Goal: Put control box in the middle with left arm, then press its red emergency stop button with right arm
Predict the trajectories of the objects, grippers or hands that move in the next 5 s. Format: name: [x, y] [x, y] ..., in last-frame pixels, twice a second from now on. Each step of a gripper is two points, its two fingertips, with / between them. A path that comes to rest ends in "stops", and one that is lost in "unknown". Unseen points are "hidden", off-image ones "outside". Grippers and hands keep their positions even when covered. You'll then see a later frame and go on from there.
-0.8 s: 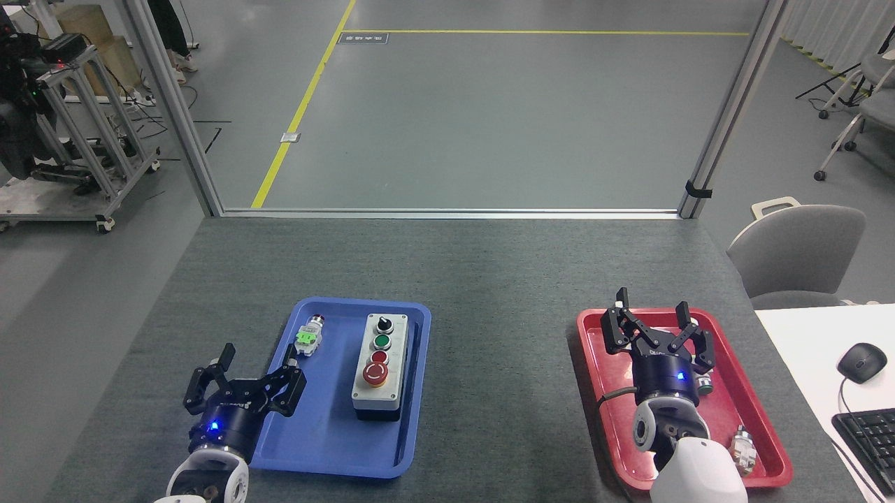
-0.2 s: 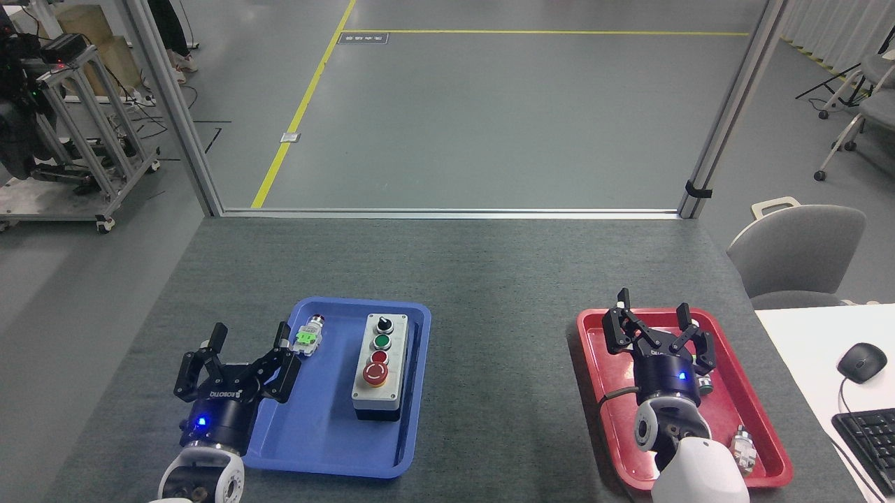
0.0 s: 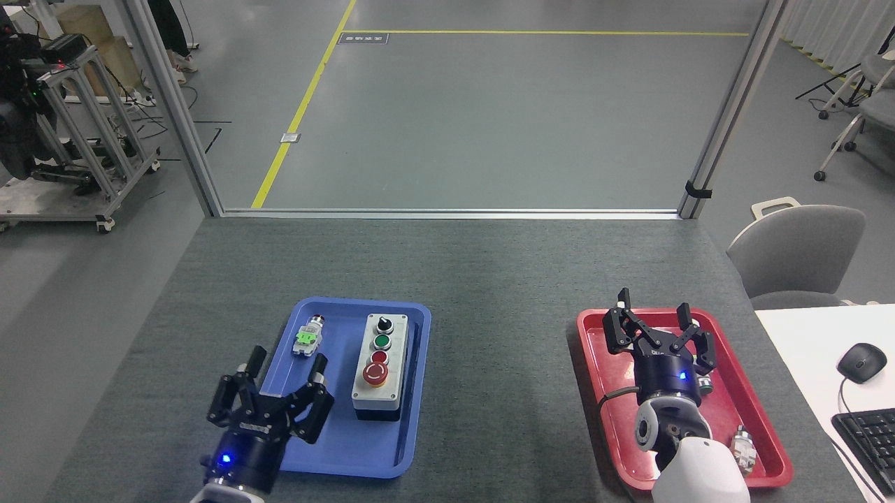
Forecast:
grey control box with buttons: [380, 366] [380, 366] [380, 366] [380, 366] [380, 366] [379, 358] [403, 347] [474, 374] [526, 410] [518, 396] [500, 397]
robot's left gripper: [261, 346]/[316, 351] [355, 383]/[413, 395] [354, 373]/[409, 382] [353, 374]/[406, 384] [350, 373]/[401, 382] [375, 369]/[375, 369] [371, 336]/[371, 336] [491, 386]/[491, 386] [516, 420]/[516, 420] [485, 388]/[531, 423] [412, 379]/[462, 399]
robot's right gripper: [679, 302]/[624, 289] [683, 301]/[628, 289] [685, 302]/[630, 290] [695, 299]/[638, 288] [692, 299]/[636, 288] [691, 296]/[635, 285] [691, 296]/[635, 286] [696, 296]/[640, 285] [701, 297]/[645, 285] [724, 300]/[670, 282] [723, 294]/[675, 278]

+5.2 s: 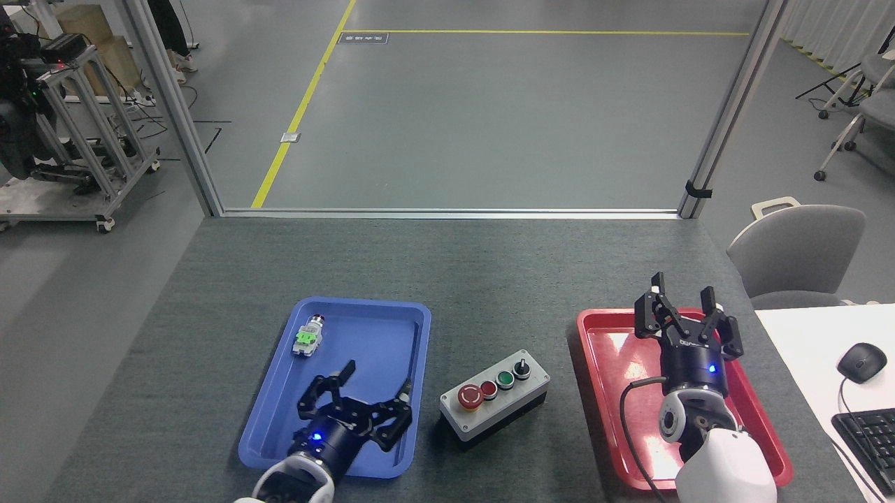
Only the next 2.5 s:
robot's left gripper: [353, 361]/[404, 376] [223, 289]/[277, 287] [201, 289]/[253, 279] [222, 302]/[274, 293] [224, 333]/[276, 325] [236, 357]/[286, 347]
robot's right gripper: [686, 276]/[669, 272] [536, 290]/[536, 290] [432, 352]/[432, 352] [453, 353]/[453, 353] [456, 368]/[456, 368] [545, 325]/[496, 329]

